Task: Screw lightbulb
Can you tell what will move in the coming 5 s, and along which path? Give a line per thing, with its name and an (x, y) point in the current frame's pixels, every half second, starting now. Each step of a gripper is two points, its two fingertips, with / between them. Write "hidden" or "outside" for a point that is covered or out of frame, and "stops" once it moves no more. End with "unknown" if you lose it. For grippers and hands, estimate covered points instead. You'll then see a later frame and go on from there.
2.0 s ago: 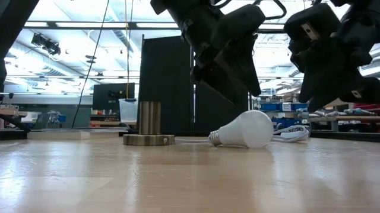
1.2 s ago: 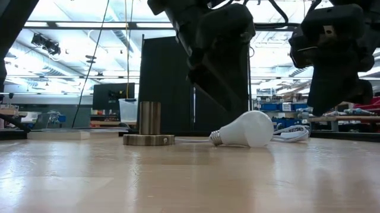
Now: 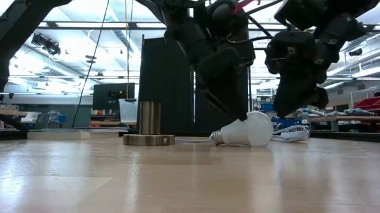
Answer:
white light bulb: (246, 130) (250, 131) (253, 129) (252, 105) (241, 51) (219, 25) (198, 6) (191, 12) (186, 25) (182, 38) (178, 38)
robot's left gripper: (239, 122)/(244, 121) (240, 134)/(244, 134) (244, 141)/(248, 142) (245, 120)/(249, 119) (235, 64)/(240, 60) (207, 39)/(211, 35) (190, 14)/(195, 9) (178, 37)/(183, 31) (178, 53)/(185, 45) (181, 57)/(187, 47) (178, 59)/(184, 49)
robot's right gripper: (274, 109)/(278, 116) (275, 115)/(280, 121) (274, 114)/(279, 121) (283, 79)/(287, 90) (266, 33)/(268, 44) outside/(237, 1) outside/(219, 6) outside/(217, 11) (214, 11)/(215, 21) (202, 26)/(203, 37) (200, 43)/(203, 52)

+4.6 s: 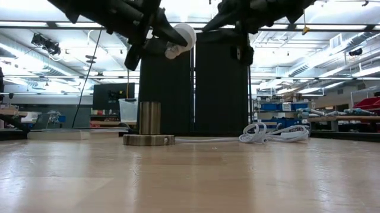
white light bulb: (181, 40) (177, 37) (171, 35) (158, 41) (158, 51) (164, 56) (167, 52) (169, 57) (162, 60) (157, 68) (154, 78)
robot's left gripper: (181, 57)/(187, 47) (177, 58)/(183, 48) (172, 50)/(176, 41) (157, 60)/(159, 51) (159, 67)/(161, 59) (167, 71)/(169, 62) (169, 68)/(171, 59) (170, 75)/(171, 66) (169, 78)/(171, 70) (158, 98)/(161, 94) (159, 99)/(161, 94)
robot's right gripper: (203, 31)/(204, 41) (200, 45)/(202, 54) (198, 41)/(200, 51) (196, 45)/(199, 55) (195, 48)/(198, 57) (198, 49)/(201, 59) (185, 67)/(188, 76) (179, 73)/(183, 81) (172, 62)/(176, 70) (171, 57)/(174, 66) (171, 58)/(175, 66)

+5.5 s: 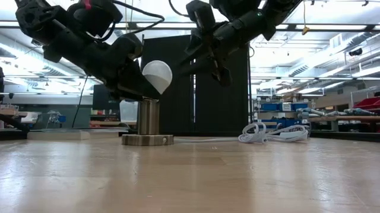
robot's left gripper: (159, 104)/(161, 100) (161, 104)/(164, 99) (161, 105)/(164, 97) (161, 105)/(164, 96) (161, 105)/(164, 97) (161, 100)/(164, 92) (160, 96)/(162, 88) (155, 102)/(157, 92) (144, 95)/(144, 87) (142, 62)/(142, 49) (161, 53)/(161, 38)
robot's right gripper: (175, 66)/(180, 74) (179, 71)/(183, 79) (178, 68)/(181, 76) (176, 64)/(180, 73) (177, 66)/(180, 74) (186, 80)/(190, 87) (181, 75)/(186, 82) (179, 70)/(183, 78) (177, 67)/(180, 75) (176, 66)/(180, 74) (188, 64)/(191, 73)

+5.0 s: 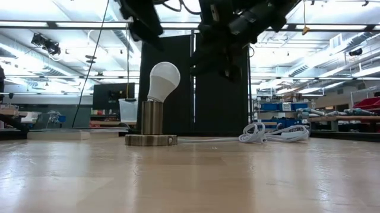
white light bulb: (161, 83) (161, 83) (161, 83) (161, 84) (161, 84) (161, 84) (159, 84) (155, 85) stops
robot's left gripper: (163, 53)/(163, 38) (173, 61)/(174, 47) (174, 67)/(174, 54) (177, 64)/(176, 54) (184, 66)/(182, 56) (179, 76)/(176, 65) (176, 83)/(170, 73) (164, 94)/(156, 85) (161, 94)/(153, 82) (159, 99)/(149, 90) (160, 99)/(150, 90)
robot's right gripper: (189, 65)/(192, 74) (217, 69)/(220, 76) (257, 75)/(261, 81) (283, 96)/(285, 101) (272, 92)/(275, 100) (264, 85)/(268, 94) (257, 79)/(262, 88) (253, 74)/(258, 85) (249, 73)/(254, 83) (248, 72)/(253, 82) (244, 71)/(248, 81)

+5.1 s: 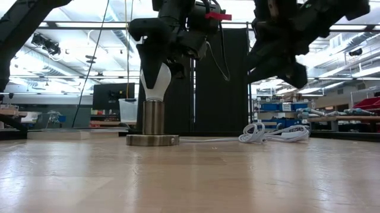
white light bulb: (155, 85) (157, 84) (159, 85) (161, 85) (163, 84) (164, 84) (166, 84) (166, 84) (167, 84) (169, 83) (174, 83)
brushed metal lamp base: (153, 125) (156, 125) (159, 125) (161, 125) (163, 125) (165, 125) (166, 125) (167, 125) (168, 125) stops
white coiled power cord: (271, 134) (271, 134) (272, 134) (272, 134) (273, 134) (275, 134) (276, 134) (277, 134) (278, 134) (280, 134) (282, 134)
robot's left gripper: (160, 99)/(151, 90) (162, 99)/(154, 91) (163, 99)/(158, 91) (163, 99)/(162, 90) (168, 99)/(162, 90) (170, 99)/(162, 90) (172, 99)/(163, 91) (172, 99)/(163, 90) (171, 99)/(165, 91) (171, 99)/(178, 92) (170, 99)/(185, 93)
robot's right gripper: (241, 73)/(246, 82) (211, 108)/(214, 112) (203, 122)/(204, 124) (204, 124)/(205, 124) (195, 114)/(196, 116) (182, 110)/(183, 113) (173, 104)/(175, 111) (156, 113)/(160, 118) (160, 117)/(163, 120) (161, 119)/(167, 120) (162, 118)/(168, 120)

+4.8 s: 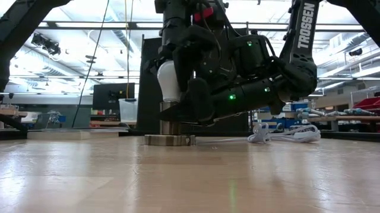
robot's left gripper: (169, 99)/(185, 93) (180, 100)/(194, 89) (179, 91)/(188, 84) (172, 75)/(169, 63) (173, 81)/(169, 68) (172, 80)/(172, 63) (173, 96)/(172, 80) (176, 98)/(174, 87) (170, 96)/(172, 87) (166, 95)/(176, 90) (168, 96)/(180, 92)

